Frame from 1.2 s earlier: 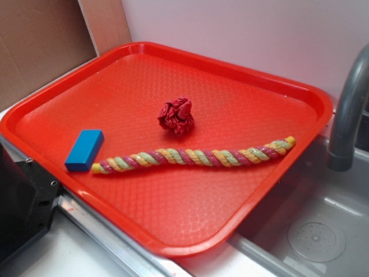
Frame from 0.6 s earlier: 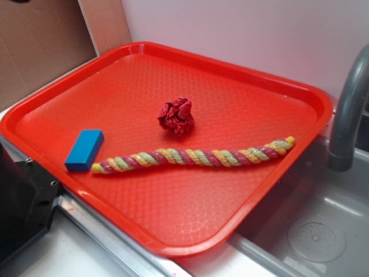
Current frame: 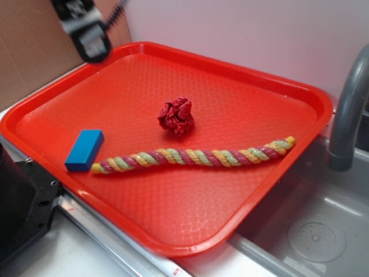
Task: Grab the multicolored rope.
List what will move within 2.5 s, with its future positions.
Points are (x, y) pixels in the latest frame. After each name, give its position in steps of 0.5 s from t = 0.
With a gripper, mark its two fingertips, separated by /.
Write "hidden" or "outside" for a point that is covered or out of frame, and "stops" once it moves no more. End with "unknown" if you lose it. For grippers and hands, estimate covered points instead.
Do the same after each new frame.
multicolored twisted rope: (194, 157) (194, 157) (194, 157) (193, 159) (180, 144) (134, 66)
crumpled red paper ball: (176, 116) hidden hidden hidden (174, 108) (174, 108)
robot's right gripper: (89, 30)/(103, 57) (161, 93)/(172, 132) (182, 150)/(194, 191) (190, 160)/(199, 188) (177, 159)/(183, 176) (130, 57)/(142, 65)

